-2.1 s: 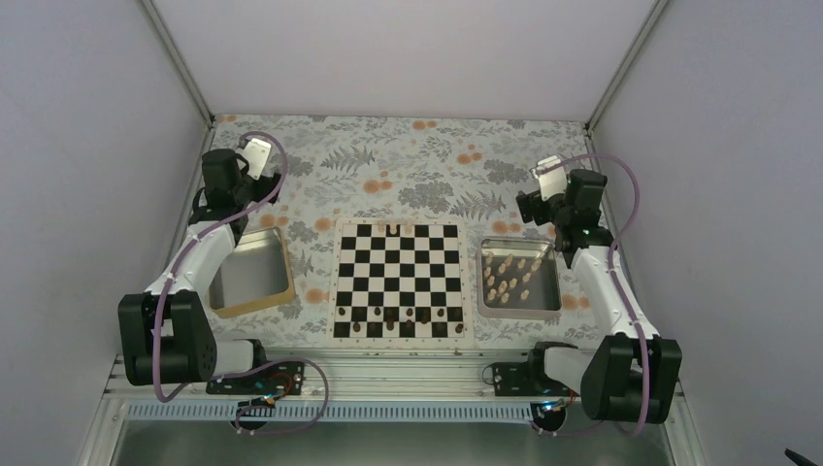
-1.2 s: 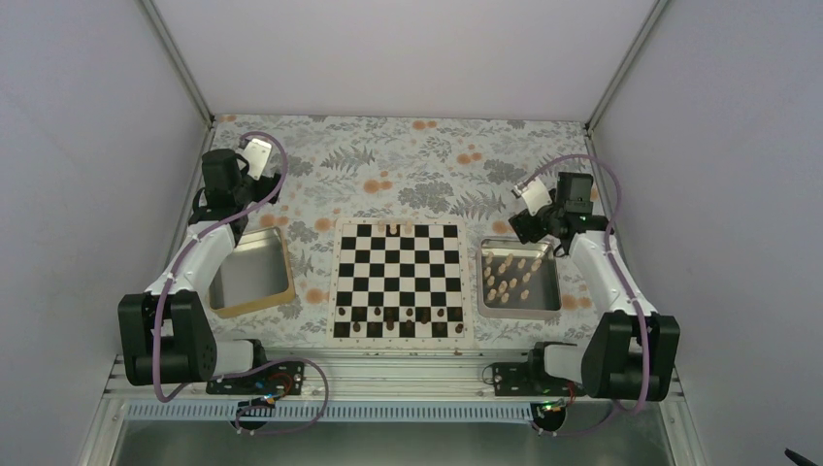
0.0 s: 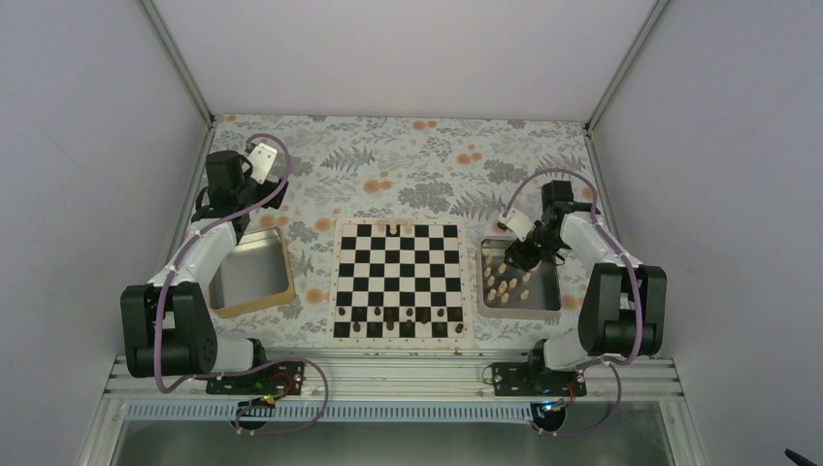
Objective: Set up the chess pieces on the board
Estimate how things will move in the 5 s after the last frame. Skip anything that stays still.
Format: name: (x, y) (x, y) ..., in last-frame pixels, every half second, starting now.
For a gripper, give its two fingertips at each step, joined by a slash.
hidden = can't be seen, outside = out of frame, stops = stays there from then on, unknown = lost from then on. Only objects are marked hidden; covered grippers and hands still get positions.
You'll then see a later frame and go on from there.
light wooden chess bishop: (509, 260) (509, 260) (509, 260) hidden hidden hidden hidden (422, 229) stops
robot's right gripper: (506, 262)/(519, 249) (507, 258)/(514, 251) (510, 256)/(513, 254) (496, 213)/(498, 210) (445, 210)/(446, 206) (425, 215)/(426, 211) (418, 223)/(419, 219) (420, 225)/(421, 221) stops

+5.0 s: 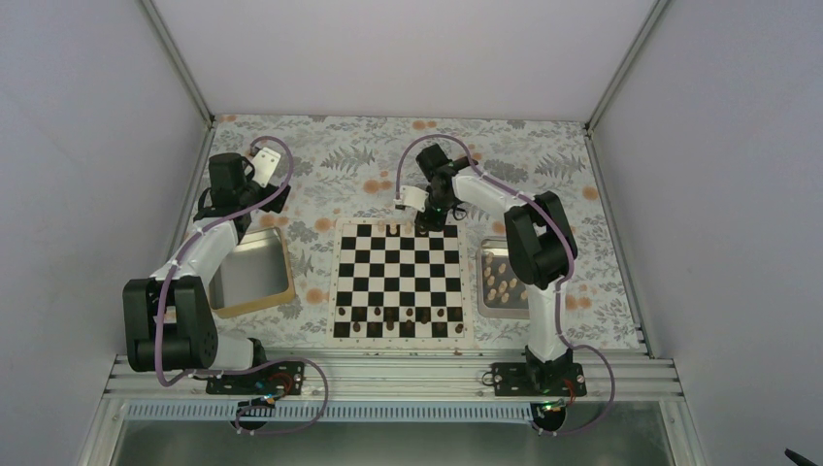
robot's right gripper: (420, 230)/(423, 220) (434, 226)/(438, 213) (431, 297)/(433, 282) (429, 321)/(429, 306) (428, 322)/(427, 308) (424, 320)/(424, 308) (423, 318)/(423, 310) (423, 316)/(423, 312) (423, 313)/(423, 311) (421, 320)/(421, 317) (425, 324)/(425, 322)

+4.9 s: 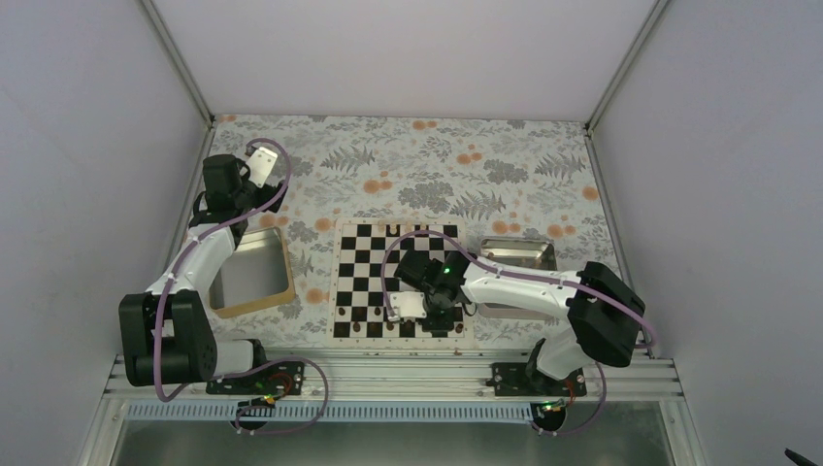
robot's right gripper: (425, 324)/(425, 322) (423, 326)/(423, 323) (423, 328)/(423, 322) (421, 325)/(420, 311) stops

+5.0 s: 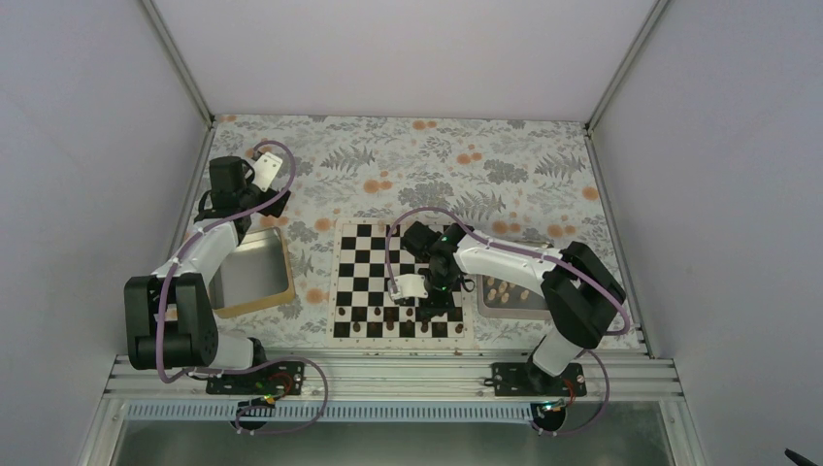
robot's right gripper: (425, 318)/(423, 309) (425, 323)/(424, 314) (424, 324)/(423, 315) (424, 319)/(423, 316) (424, 308)/(424, 305) (422, 309)/(422, 306) (423, 312)/(423, 309) (423, 315)/(423, 311) (423, 316)/(422, 303) (439, 281)/(441, 266) (492, 266)/(499, 252)

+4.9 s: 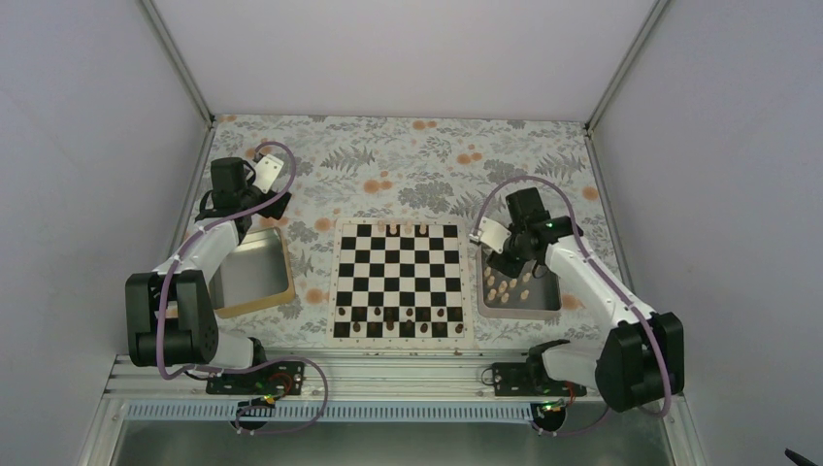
light wooden chess rook: hidden hidden hidden (489, 261) hidden hidden (454, 232) stops
robot's right gripper: (490, 264)/(498, 250) (490, 263)/(498, 250) (488, 259)/(495, 247) (487, 258)/(491, 252) (491, 246)/(493, 243) (470, 220)/(472, 215) (452, 228)/(454, 224) (447, 225)/(449, 220) (448, 231)/(450, 224) (465, 223)/(471, 210) (524, 254)/(534, 241)

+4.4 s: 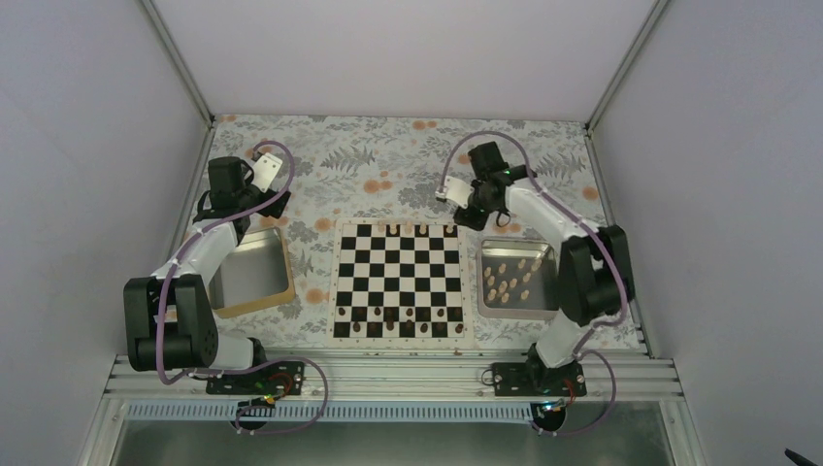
light wooden chess knight: (536, 264) (536, 264) (536, 264) hidden hidden hidden hidden hidden hidden (436, 229) (436, 230)
robot's right gripper: (458, 222)/(463, 209) (520, 248)/(530, 236) (534, 261)/(544, 249) (535, 266)/(545, 255) (537, 264)/(540, 260) (542, 246)/(544, 243) (497, 208)/(499, 204) (441, 213)/(442, 208) (437, 222)/(438, 218) (436, 228)/(437, 224) (436, 230)/(437, 225)

